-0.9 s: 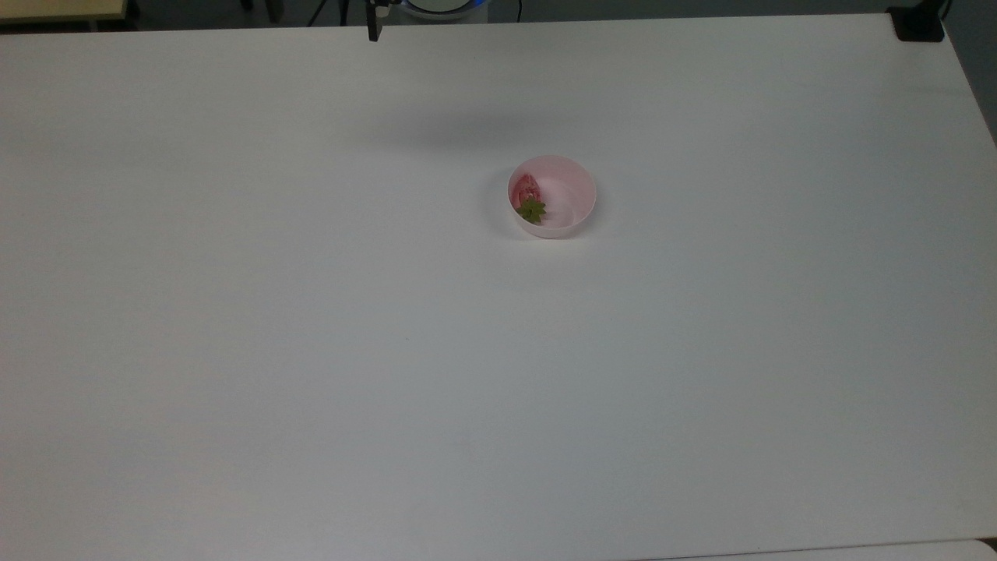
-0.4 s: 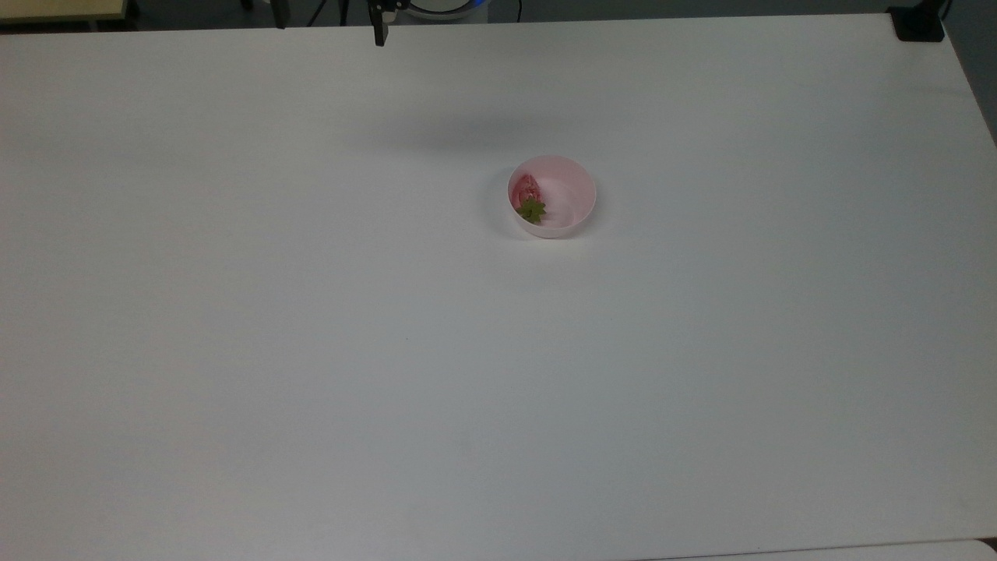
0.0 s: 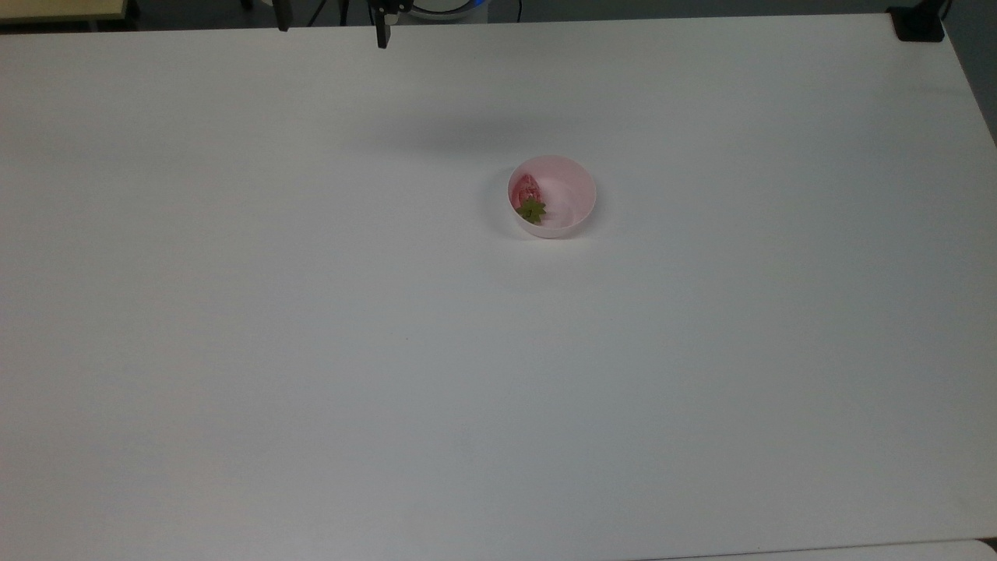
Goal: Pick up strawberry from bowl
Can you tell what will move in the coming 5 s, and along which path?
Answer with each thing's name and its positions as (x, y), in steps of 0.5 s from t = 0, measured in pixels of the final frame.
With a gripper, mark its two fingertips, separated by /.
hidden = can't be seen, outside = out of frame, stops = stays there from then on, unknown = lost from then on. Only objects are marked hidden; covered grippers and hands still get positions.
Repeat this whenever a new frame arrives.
gripper: (292, 34)/(379, 48) (293, 34)/(380, 47) (332, 47)/(415, 43) (427, 96)/(498, 95) (470, 138)/(535, 140) (501, 180)/(567, 190) (509, 199)/(571, 208) (518, 199)/(574, 208) (521, 199)/(576, 208) (519, 205)/(567, 214) (532, 211)/(553, 215)

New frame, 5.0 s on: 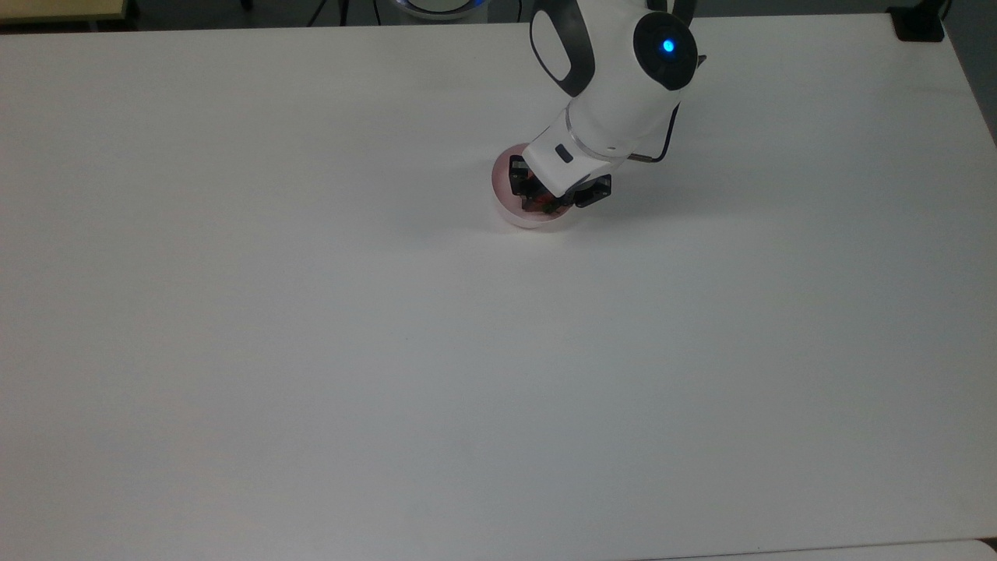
red strawberry: (542, 199) (536, 189) (467, 188) (371, 190) (329, 227) (335, 275) (338, 299) (338, 289) stops
gripper: (532, 211)/(553, 215) (531, 203)/(553, 207) (451, 204)/(473, 209) (356, 203)/(379, 208) (321, 244)/(344, 249) (323, 290)/(352, 296) (301, 282)/(368, 298) (283, 214)/(355, 239) (300, 63)/(377, 93) (320, 45)/(400, 66) (312, 50)/(395, 63)

